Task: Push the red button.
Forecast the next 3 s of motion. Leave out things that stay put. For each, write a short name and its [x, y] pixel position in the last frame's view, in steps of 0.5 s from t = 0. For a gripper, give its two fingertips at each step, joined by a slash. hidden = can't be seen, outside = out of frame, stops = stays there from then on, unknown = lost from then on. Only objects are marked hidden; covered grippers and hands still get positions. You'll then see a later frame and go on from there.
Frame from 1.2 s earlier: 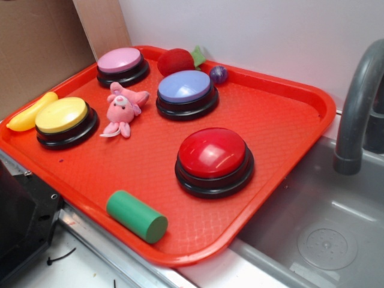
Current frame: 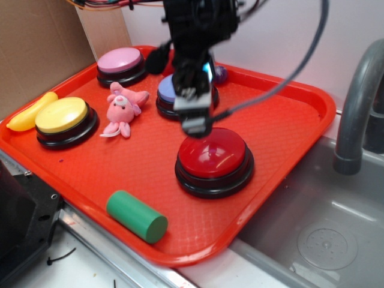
robot's right gripper: [211, 93]/[207, 133] [218, 134]/[205, 170] [223, 133]/[209, 169] [215, 92]/[202, 129] [211, 82]/[198, 117] [197, 62]/[186, 97] [188, 50]/[177, 85]

